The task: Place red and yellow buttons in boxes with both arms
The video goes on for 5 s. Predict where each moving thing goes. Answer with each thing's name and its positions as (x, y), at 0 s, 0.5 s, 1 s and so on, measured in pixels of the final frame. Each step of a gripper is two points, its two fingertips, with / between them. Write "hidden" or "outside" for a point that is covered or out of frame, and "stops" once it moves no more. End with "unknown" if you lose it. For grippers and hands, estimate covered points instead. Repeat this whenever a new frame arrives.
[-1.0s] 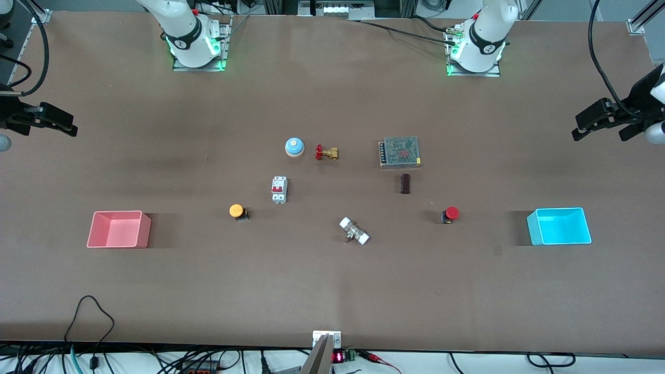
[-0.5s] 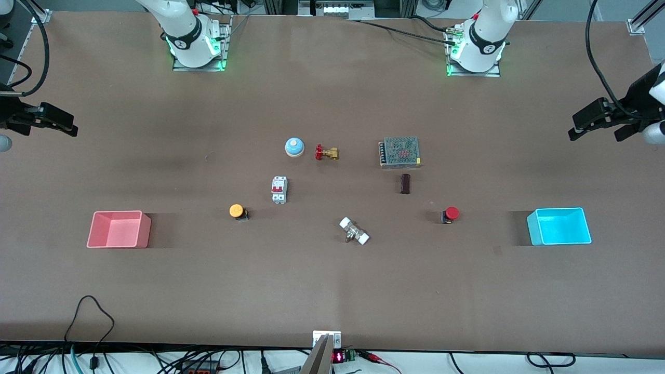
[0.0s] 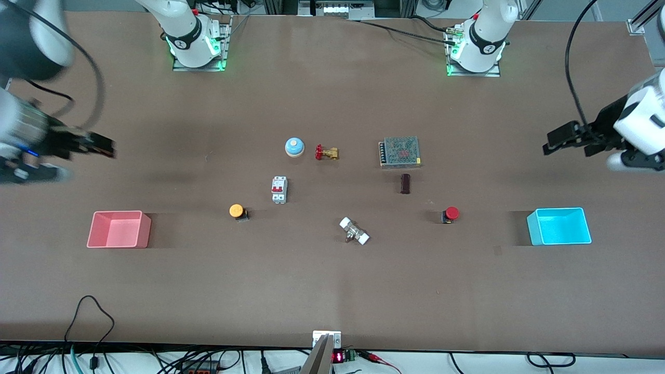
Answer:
yellow push button: (239, 212) (239, 212) (239, 212) (239, 212) (239, 212) (239, 212) (239, 213) (238, 214) (200, 231) (144, 229) (117, 224)
red push button: (450, 215) (450, 215) (450, 215) (450, 215) (450, 215) (450, 215) (468, 217) (505, 221) (541, 221) (556, 221) (556, 223)
robot's left gripper: (545, 151)/(583, 153) (487, 190)/(521, 188) (455, 212)/(485, 209) (439, 213)/(466, 210) (439, 212)/(461, 210) (444, 214)/(457, 212) (455, 219)/(468, 218) (494, 220)/(508, 219) (536, 221)/(550, 220) (554, 221)/(567, 221) (552, 223)/(565, 223)
robot's right gripper: (73, 157)/(113, 155) (172, 197)/(206, 191) (202, 203)/(232, 198) (215, 204)/(243, 200) (221, 210)/(249, 207) (227, 210)/(253, 207) (229, 210)/(248, 209) (232, 212)/(244, 211) (200, 230)/(212, 230) (135, 225)/(148, 228) (108, 220)/(120, 222)

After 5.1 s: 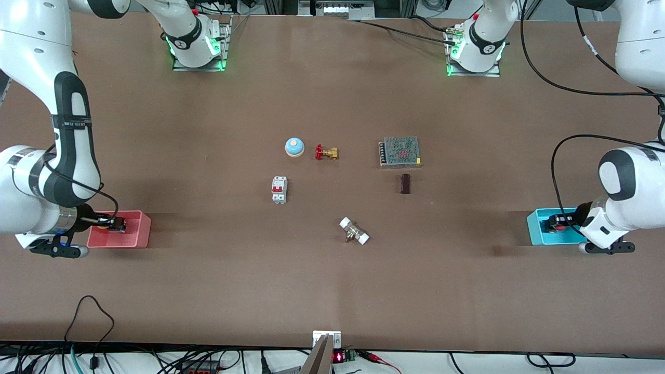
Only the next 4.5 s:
robot's left gripper: (550, 224)/(563, 223) (555, 232)/(576, 231) (562, 223)/(590, 224) (553, 189)/(585, 191) (572, 149)/(609, 150) (579, 130)/(625, 131) stops
robot's right gripper: (109, 219)/(121, 221) (118, 221)/(130, 222) (116, 226)/(129, 227) (101, 230)/(130, 231) (81, 217)/(113, 217) (71, 179)/(108, 176) (37, 153)/(78, 153) (33, 139)/(76, 139) (32, 126)/(74, 127) (23, 119)/(66, 120)

